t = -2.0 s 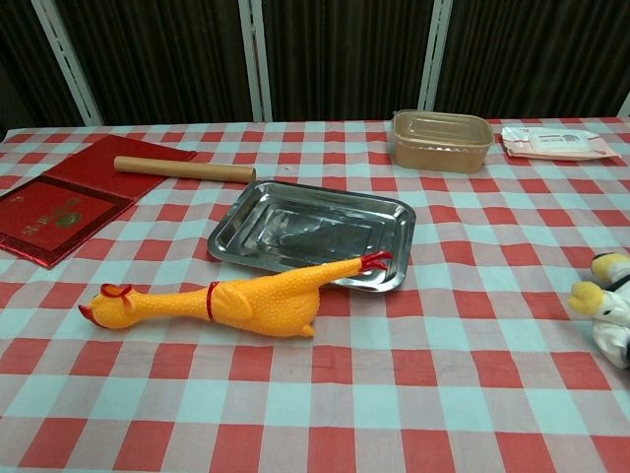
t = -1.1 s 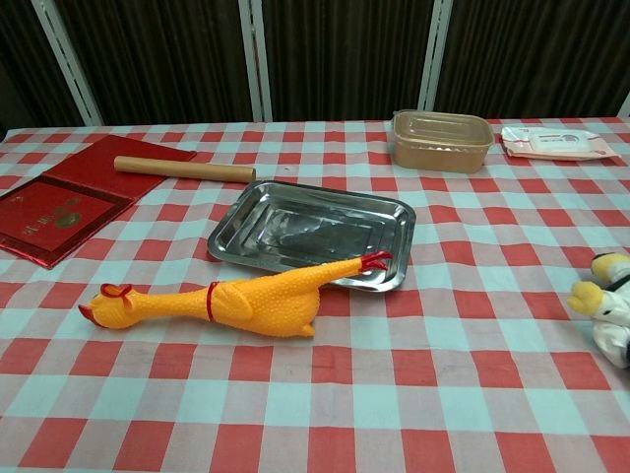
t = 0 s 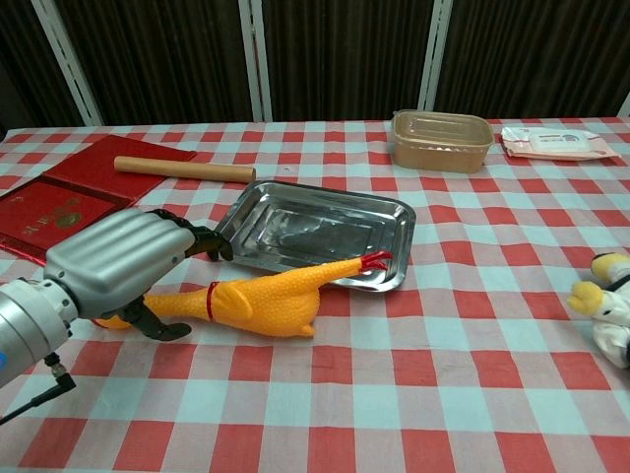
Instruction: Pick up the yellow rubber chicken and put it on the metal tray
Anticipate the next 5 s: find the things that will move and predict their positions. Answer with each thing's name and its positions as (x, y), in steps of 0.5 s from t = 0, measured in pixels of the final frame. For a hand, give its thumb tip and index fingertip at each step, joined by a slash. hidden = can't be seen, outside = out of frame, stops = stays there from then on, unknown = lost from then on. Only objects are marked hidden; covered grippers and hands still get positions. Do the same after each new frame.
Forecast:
yellow rubber chicken: (241, 301) (241, 301) (255, 294) (295, 238) (349, 173) (428, 171) (485, 178) (495, 178) stops
left robot hand: (190, 329)/(230, 258) (214, 329)/(241, 276) (227, 307)/(246, 270) (260, 252)/(281, 209) (307, 189)/(327, 139) (380, 189)/(401, 139) (442, 196)/(461, 147) (451, 194)/(470, 145) (452, 196)/(471, 146) (450, 199)/(469, 151) (450, 202)/(468, 153)
right robot hand: outside outside outside outside (618, 159)/(573, 69) (584, 204)/(521, 82) (553, 223)/(497, 104) (554, 238)/(505, 127) (556, 242)/(518, 150) (554, 241)/(528, 160) (550, 232)/(531, 160)

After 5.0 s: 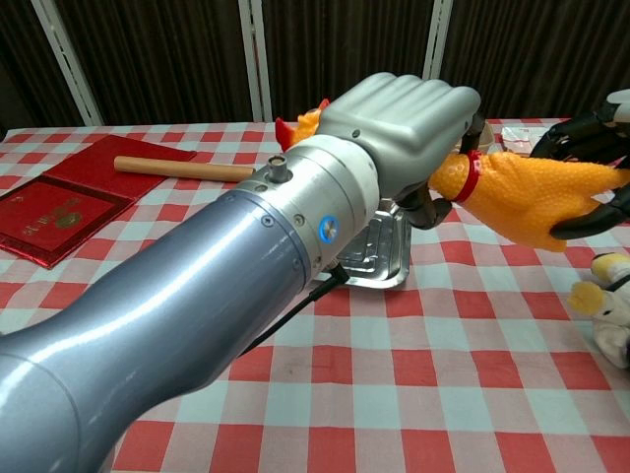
yellow rubber chicken: (495, 183) (495, 185) (500, 183) (501, 186) (497, 184) (497, 184) (491, 180) (488, 174) (487, 173) (487, 177) (488, 180)
left robot hand: (450, 202)/(468, 153) (451, 205)/(469, 156) (453, 200)/(471, 151) (454, 203)/(472, 153) (452, 202)/(471, 153) (451, 203)/(470, 154) (446, 196)/(465, 149) (444, 190)/(461, 142) (444, 192)/(461, 143) (443, 198)/(460, 148) (445, 198)/(460, 148)
right robot hand: (550, 232)/(531, 160) (554, 230)/(534, 161) (572, 247)/(513, 153) (574, 243)/(533, 162) (567, 229)/(537, 161) (567, 228)/(535, 160) (585, 255)/(519, 144) (584, 251)/(525, 137) (566, 226)/(534, 147) (558, 216)/(533, 150) (581, 236)/(533, 136)

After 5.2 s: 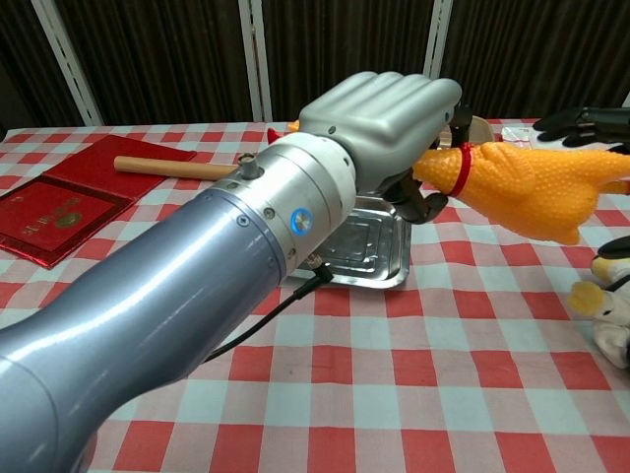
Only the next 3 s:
yellow rubber chicken: (488, 180) (472, 171) (389, 156) (330, 178) (345, 205) (337, 216) (337, 216)
left robot hand: (446, 196)/(460, 147) (427, 188)/(443, 138) (346, 175)/(356, 127) (297, 196)/(305, 160) (321, 221)/(336, 177) (311, 233)/(326, 135) (159, 187)/(175, 69)
right robot hand: (597, 251)/(534, 126) (628, 213)/(580, 115) outside outside outside outside outside

